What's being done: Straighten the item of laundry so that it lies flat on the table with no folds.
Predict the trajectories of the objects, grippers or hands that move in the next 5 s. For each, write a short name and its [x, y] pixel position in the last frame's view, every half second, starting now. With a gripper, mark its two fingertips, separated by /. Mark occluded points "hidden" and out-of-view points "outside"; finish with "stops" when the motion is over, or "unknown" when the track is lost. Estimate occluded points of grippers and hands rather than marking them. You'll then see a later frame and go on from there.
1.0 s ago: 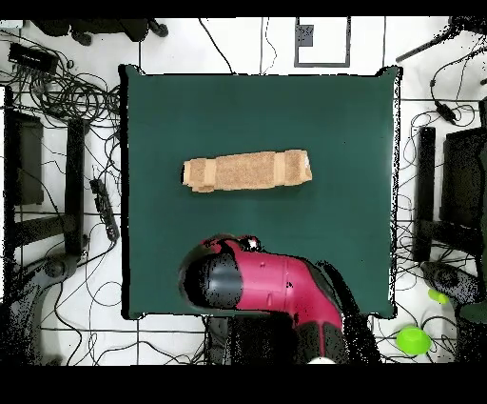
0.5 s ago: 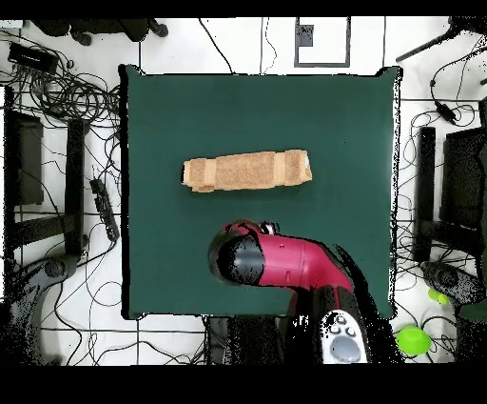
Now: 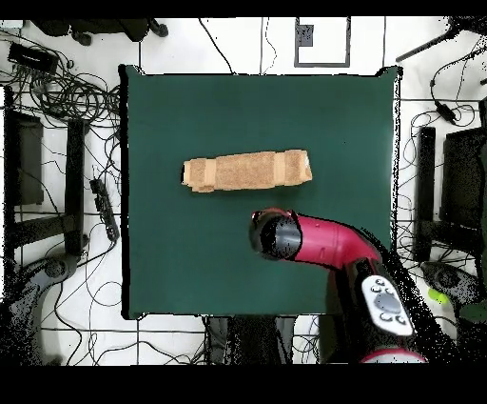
tan towel: [247, 170] [247, 170] [247, 170] [247, 169] [247, 168] [247, 168] [246, 170] [243, 173] [241, 175] [238, 173] [231, 164]
gripper: [269, 215]/[284, 215] [285, 201]/[299, 202] [288, 187]/[302, 188] [290, 180]/[304, 180] [299, 167]/[313, 166] [302, 159]/[316, 159] [292, 162]/[305, 162] [272, 174]/[284, 176] [266, 170]/[276, 174] [264, 167]/[264, 168] [250, 146]/[250, 147]

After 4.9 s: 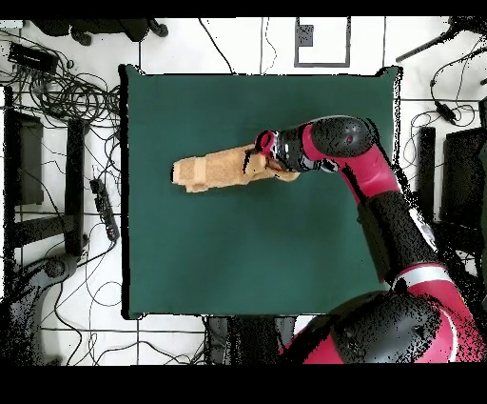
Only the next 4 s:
tan towel: [234, 166] [222, 157] [214, 152] [206, 151] [209, 158] [220, 182] [235, 204] [255, 220] [270, 231]
gripper: [251, 151]/[252, 152] [243, 123]/[244, 123] [237, 116]/[238, 117] [227, 117]/[227, 117] [232, 156]/[232, 156] [250, 200]/[251, 200] [271, 223]/[272, 223] [297, 237]/[298, 237] [318, 245]/[319, 245]

